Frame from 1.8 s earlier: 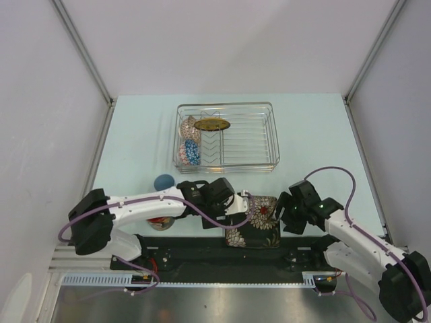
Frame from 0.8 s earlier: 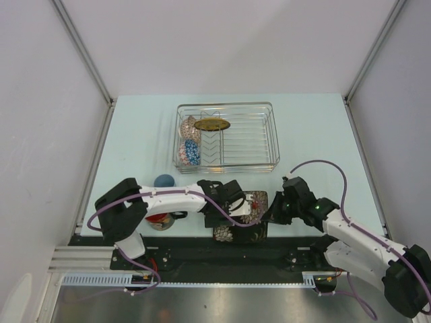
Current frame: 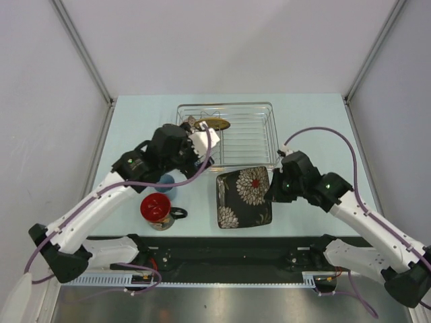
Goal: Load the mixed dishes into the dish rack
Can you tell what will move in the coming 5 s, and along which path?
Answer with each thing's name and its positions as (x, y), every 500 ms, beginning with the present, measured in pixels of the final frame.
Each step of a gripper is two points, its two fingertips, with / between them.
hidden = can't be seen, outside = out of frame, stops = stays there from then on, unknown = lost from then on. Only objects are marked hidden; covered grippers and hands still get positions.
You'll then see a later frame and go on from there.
black floral square plate: (244, 197) (224, 143) (225, 116) (220, 135) (218, 140) (216, 134) (216, 133) (223, 121) (221, 121) (217, 129) (213, 132)
blue patterned bowl: (192, 152) (192, 152) (192, 152) (192, 152) (191, 151) (188, 145) stops
red and white patterned bowl: hidden (185, 153) (185, 153) (185, 153) (184, 152) (180, 146) stops
robot's left gripper: (186, 141)/(202, 164) (147, 135)/(169, 152) (142, 142)/(164, 158) (144, 143)/(165, 159) (144, 143)/(166, 158) (145, 142)/(166, 157) (145, 144)/(166, 159) (147, 147)/(167, 162) stops
robot's right gripper: (266, 197)/(266, 197) (246, 133)/(246, 133) (235, 106)/(235, 106) (228, 121)/(228, 121) (226, 127)/(226, 127) (220, 125)/(220, 125) (221, 124)/(221, 124) (227, 112)/(227, 112) (224, 113)/(224, 113) (221, 120)/(221, 120) (224, 121)/(224, 121)

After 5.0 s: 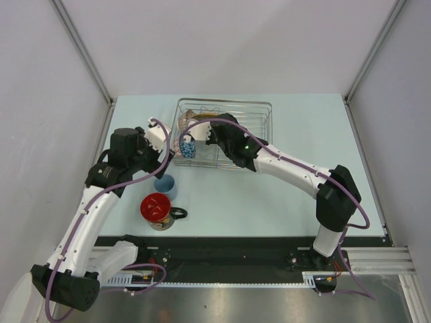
robot's left gripper: (147, 148)/(168, 163) (147, 148)/(168, 163) (147, 148)/(168, 163) (147, 148)/(168, 163) (147, 148)/(168, 163) (147, 150)/(168, 164) (147, 150)/(167, 164) (147, 150)/(167, 164) (147, 150)/(167, 164) (149, 143)/(169, 155) (139, 132)/(159, 138)
robot's right gripper: (224, 121)/(224, 121) (223, 119)/(223, 119) (226, 121)/(226, 121) (230, 121)/(230, 121) (233, 125)/(233, 125) (220, 118)/(220, 118) (216, 120)/(217, 117) (209, 123)/(213, 108) (217, 125)/(226, 108) (249, 120)/(267, 110) (262, 132)/(279, 128)

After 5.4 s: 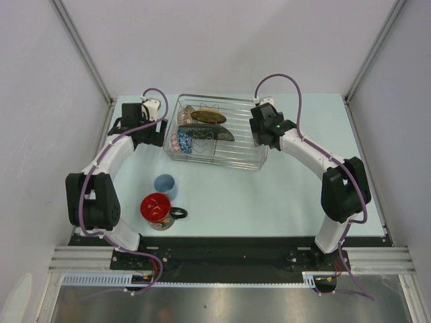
black floral square plate: (207, 132) (207, 133) (207, 136) (208, 142) (209, 148) (210, 152) stops
wire dish rack: (218, 132) (218, 133) (219, 135) (220, 141) (222, 146) (223, 149) stops
yellow round plate: (208, 117) (208, 118) (208, 120) (209, 126) (210, 131) stops
brown patterned bowl: (187, 117) (187, 119) (187, 122) (187, 128) (188, 133) stops
blue patterned bowl: (184, 141) (184, 143) (185, 146) (186, 153) (187, 160) (188, 164) stops
red and white patterned bowl: (176, 141) (177, 143) (177, 146) (178, 153) (179, 160) (180, 164) (180, 164) (180, 164) hidden hidden hidden
robot's left gripper: (144, 134)/(163, 140) (147, 140)/(166, 145) (151, 146)/(169, 154) (150, 155)/(169, 164) (144, 150)/(164, 159) (141, 149)/(161, 159) (138, 151)/(159, 161) (137, 172)/(157, 183) (133, 173)/(154, 184) (123, 169)/(145, 178) (124, 169)/(146, 178)
robot's right gripper: (263, 139)/(279, 136) (267, 149)/(283, 146) (271, 154)/(287, 152) (273, 163)/(290, 162) (274, 159)/(296, 156) (271, 167)/(292, 164) (261, 149)/(286, 146) (202, 187)/(223, 179) (164, 186)/(181, 178) (165, 186)/(180, 180) (170, 186)/(182, 182)

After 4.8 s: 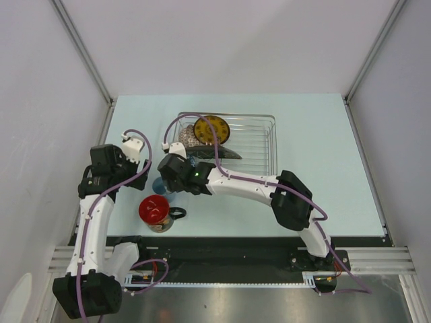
light blue cup: (164, 188) (168, 189) (169, 185) (186, 165) (210, 147) (215, 140) (211, 133) (208, 134) (209, 127) (229, 113) (251, 129)
robot's left gripper: (124, 169)/(146, 178) (124, 169)/(146, 178) (125, 167)/(147, 176) (131, 131)/(152, 140) (169, 109)/(171, 121) (196, 132)/(187, 130) (207, 138)/(201, 146) (209, 140)/(207, 145) (209, 132)/(210, 138) (234, 94)/(245, 105) (240, 121)/(248, 135)
robot's right gripper: (169, 185)/(183, 180) (175, 188)/(179, 186) (177, 185)/(178, 185) (174, 163)/(175, 163) (232, 143)/(232, 143) (223, 137)/(223, 138) (215, 131)/(215, 131) (209, 136)/(209, 137) (218, 133)/(222, 137) (280, 138)/(290, 145) (292, 161)/(302, 167)

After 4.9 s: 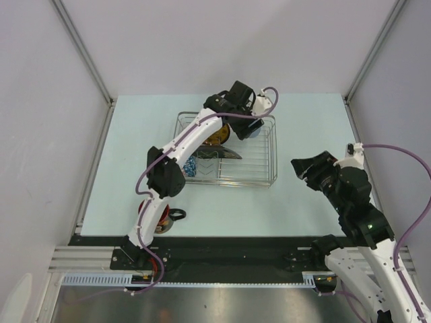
light blue cup: (251, 129) hidden hidden hidden hidden hidden hidden (258, 137) stops
robot's left gripper: (239, 123)/(247, 136) (248, 127)/(252, 144) (250, 133)/(249, 150) (250, 135)/(245, 151) (252, 132)/(247, 152) (254, 128)/(248, 149) (256, 122)/(252, 144) (261, 114)/(260, 137) (258, 109)/(260, 133) (179, 89)/(197, 115) (131, 152)/(154, 171)
robot's right gripper: (293, 160)/(302, 166) (291, 166)/(301, 172) (291, 167)/(301, 173) (293, 167)/(301, 173) (292, 167)/(301, 174) (289, 168)/(298, 174) (288, 169)/(297, 175) (289, 170)/(298, 176) (289, 171)/(299, 177) (246, 190)/(261, 189) (175, 195)/(188, 185)

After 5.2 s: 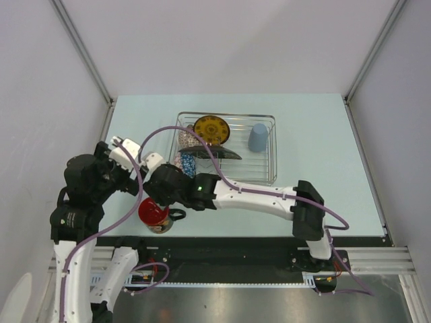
black skull mug with red interior: (158, 215) (158, 215) (158, 215) (159, 215) (170, 210) (220, 159) (251, 108) (227, 108) (218, 107) (216, 102) (214, 98)
robot's left gripper: (117, 156)/(143, 171) (94, 158)/(122, 162) (88, 154)/(115, 156) (91, 156)/(118, 158) (96, 135)/(121, 141) (124, 107)/(143, 123) (177, 127)/(180, 146) (192, 128)/(197, 141) (205, 132)/(212, 144) (211, 124)/(220, 135) (216, 122)/(225, 133)
robot's right gripper: (156, 198)/(168, 186) (156, 197)/(166, 183) (162, 209)/(171, 194) (159, 203)/(163, 197) (169, 202)/(170, 200) (230, 132)/(232, 132) (253, 106)/(253, 107) (224, 101)/(223, 102) (216, 102)/(215, 103) (210, 98)/(209, 99) (206, 94)/(205, 95)

